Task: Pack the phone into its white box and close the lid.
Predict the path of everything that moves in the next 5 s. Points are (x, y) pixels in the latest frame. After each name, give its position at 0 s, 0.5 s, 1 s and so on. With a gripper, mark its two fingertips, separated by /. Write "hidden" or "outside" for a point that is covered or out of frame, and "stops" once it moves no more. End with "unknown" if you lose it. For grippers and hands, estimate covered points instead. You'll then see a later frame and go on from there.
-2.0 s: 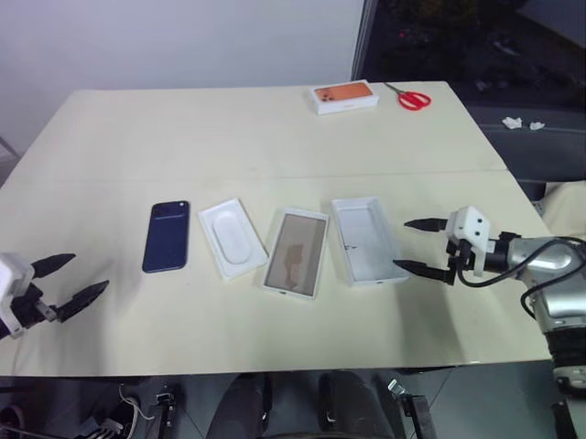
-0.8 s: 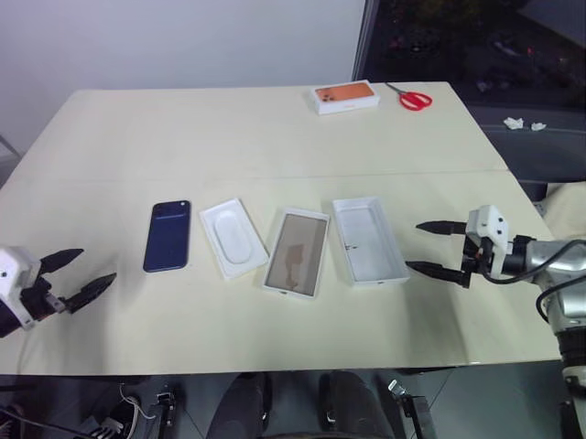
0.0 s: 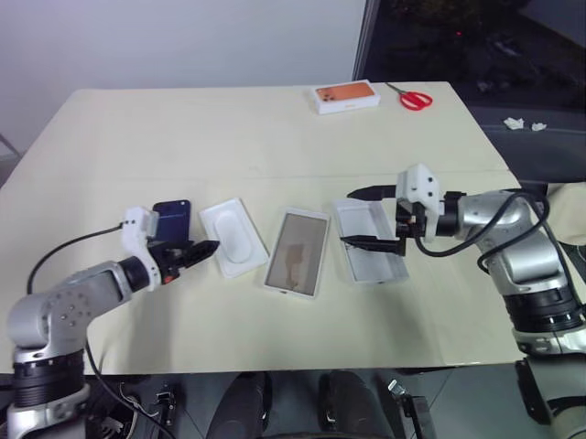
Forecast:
white moulded insert tray: (233, 238) (235, 238) (243, 236) (245, 231) (221, 218) (218, 212) (236, 215) (257, 218) (265, 221) stops
white box base with brown interior: (297, 253) (298, 253) (303, 254) (305, 255) (302, 253) (294, 245) (282, 236) (271, 227) stops
left gripper: (220, 242)/(216, 247) (236, 234)/(233, 241) (236, 229)/(232, 236) (230, 234)/(226, 240) (204, 221)/(200, 226) (201, 214)/(197, 220) (219, 216)/(216, 222) (240, 218)/(237, 224) (249, 216)/(244, 224) (238, 209)/(238, 219) (194, 204)/(218, 212)
right gripper: (346, 196)/(340, 239) (344, 194)/(337, 237) (344, 193)/(336, 236) (342, 199)/(334, 242) (299, 255)/(295, 297) (291, 280)/(287, 286) (299, 256)/(295, 273) (310, 231)/(306, 260) (310, 225)/(306, 255) (298, 219)/(293, 244) (273, 222)/(271, 226)

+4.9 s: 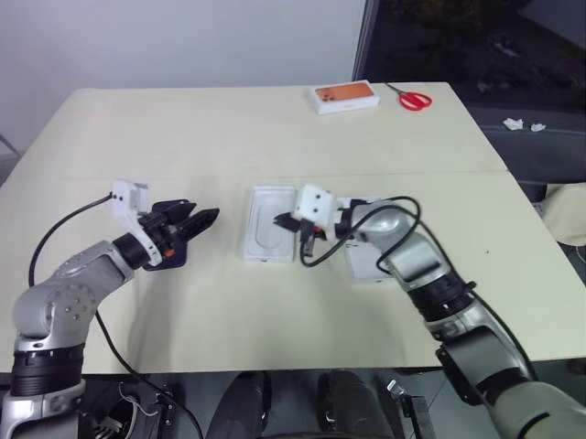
dark blue phone: (167, 235) (164, 236) (163, 236) (162, 237) (160, 237) (158, 238) (162, 238) (189, 232) (195, 232) (195, 233) (201, 232)
left gripper: (196, 204)/(220, 209) (190, 205)/(212, 218) (177, 208)/(192, 219) (164, 212)/(172, 220) (146, 214)/(146, 219) (128, 221)/(127, 225) (145, 230)/(145, 235) (174, 226)/(174, 230) (178, 228)/(179, 232) (178, 229)/(179, 235) (190, 228)/(190, 232)
right gripper: (275, 218)/(273, 222) (266, 232)/(266, 237) (259, 217)/(254, 233) (251, 202)/(243, 228) (226, 197)/(216, 228) (187, 229)/(186, 241) (203, 241)/(201, 251) (202, 239)/(198, 251) (189, 235)/(185, 248) (197, 234)/(192, 246) (204, 235)/(199, 246)

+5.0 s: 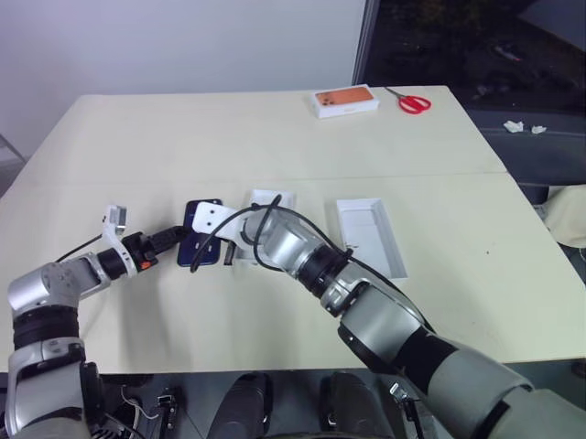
dark blue phone: (201, 232) (205, 233) (203, 230) (201, 227) (198, 233) (198, 230) (185, 230) (173, 229) stops
white moulded insert tray: (267, 226) (269, 226) (270, 226) (269, 226) (263, 227) (263, 227) (257, 226) (259, 227) (259, 227) (260, 231) (259, 246)
white box base with brown interior: (267, 228) (269, 228) (270, 228) (269, 228) (263, 229) (263, 229) (257, 228) (259, 229) (259, 229) (260, 233) (259, 248)
white box lid with blue phone picture: (371, 241) (371, 241) (371, 241) (370, 241) (363, 239) stops
left gripper: (190, 228)/(190, 232) (193, 230)/(192, 236) (196, 226)/(195, 233) (199, 224)/(197, 233) (201, 240)/(199, 246) (203, 241)/(201, 247) (192, 239)/(190, 246) (182, 238)/(180, 244) stops
right gripper: (204, 235)/(199, 246) (207, 234)/(202, 245) (206, 235)/(202, 246) (206, 235)/(201, 247) (204, 237)/(200, 249) (205, 238)/(201, 250) (205, 220)/(200, 232) (233, 207)/(226, 223) (247, 240)/(242, 254) (252, 258)/(250, 271) (251, 274)/(249, 288)

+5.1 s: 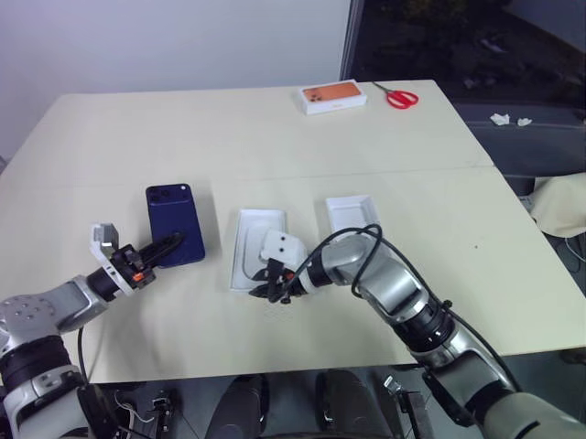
dark blue phone: (175, 225) (190, 229) (247, 222) (251, 230) (255, 238) (262, 244) (268, 248) (265, 252) (266, 252) (273, 253) (304, 254)
white moulded insert tray: (258, 250) (256, 252) (262, 252) (262, 252) (262, 252) (264, 252) (265, 251) (265, 252) (266, 252) (273, 252) (304, 253)
white box base with brown interior: (258, 252) (256, 254) (262, 254) (262, 254) (262, 254) (264, 253) (265, 253) (265, 253) (266, 253) (273, 254) (304, 255)
white box lid with blue phone picture: (361, 238) (361, 238) (365, 239) (366, 239) (367, 239) (367, 240) (367, 240) (368, 240) (369, 240) (373, 239) (386, 235)
left gripper: (184, 235)/(181, 241) (198, 240)/(195, 246) (252, 235)/(248, 242) (256, 236)/(252, 244) (260, 238)/(256, 245) (264, 238)/(257, 248) (257, 241)/(252, 253) (243, 241)/(235, 250) (230, 228)/(227, 232) (243, 246)/(240, 250) (280, 245)/(278, 249)
right gripper: (251, 278)/(248, 293) (257, 267)/(251, 305) (309, 224)/(305, 264) (313, 218)/(308, 258) (316, 212)/(310, 253) (318, 208)/(311, 248) (317, 209)/(309, 249) (314, 213)/(307, 249) (303, 229)/(300, 246) (306, 247)/(305, 250) (331, 241)/(331, 245)

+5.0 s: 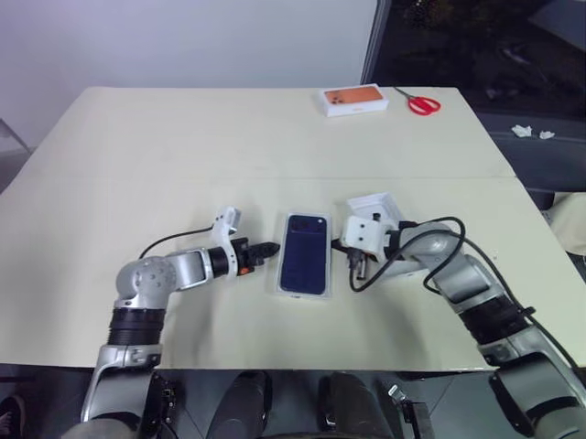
dark blue phone: (304, 254) (324, 252) (326, 251) (323, 251) (323, 251) (323, 251) (323, 251) (323, 251) (317, 250) stops
white moulded insert tray: (304, 253) (324, 251) (326, 251) (323, 251) (323, 251) (323, 251) (323, 251) (323, 251) (317, 250) stops
white box base with brown interior: (304, 255) (325, 253) (327, 252) (324, 252) (324, 252) (324, 252) (324, 252) (324, 252) (318, 251) stops
white box lid with blue phone picture: (386, 235) (394, 233) (391, 229) (390, 228) (390, 228) (390, 228) (372, 206) (324, 151) (280, 178) (269, 230) (281, 241)
left gripper: (280, 245)/(278, 249) (299, 243)/(297, 246) (299, 241)/(297, 245) (264, 229)/(269, 241) (216, 214)/(231, 238) (226, 222)/(241, 244) (228, 222)/(244, 243) (222, 213)/(240, 233) (219, 204)/(238, 224) (220, 205)/(238, 222) (266, 243)/(267, 247)
right gripper: (331, 241)/(331, 245) (349, 238)/(348, 241) (358, 227)/(352, 248) (368, 223)/(358, 250) (368, 240)/(360, 250) (376, 247)/(367, 255) (365, 230)/(360, 233) (321, 179)/(316, 176) (282, 198)/(277, 192) (270, 241)/(265, 236) (281, 255)/(277, 250)

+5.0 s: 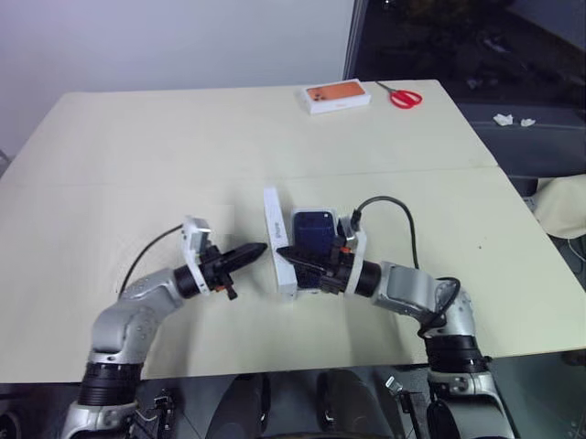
white box lid with blue phone picture: (281, 241) (296, 242) (316, 252) (315, 252) (320, 250) (325, 247) stops
left gripper: (266, 243)/(267, 247) (282, 241)/(284, 245) (298, 239)/(300, 241) (277, 243)/(279, 245) (285, 245)/(287, 247) (293, 247)/(294, 249) (295, 246)/(296, 249) (297, 241)/(298, 244) (294, 242)/(295, 245) (296, 235)/(297, 238) (299, 228)/(299, 230)
right gripper: (281, 255)/(277, 250) (331, 225)/(327, 230) (349, 218)/(340, 230) (347, 220)/(346, 224) (349, 229)/(348, 232) (351, 237)/(350, 240) (352, 240)/(351, 243) (352, 241)/(351, 243) (347, 236)/(346, 239) (344, 228)/(343, 231) (340, 220)/(339, 223)

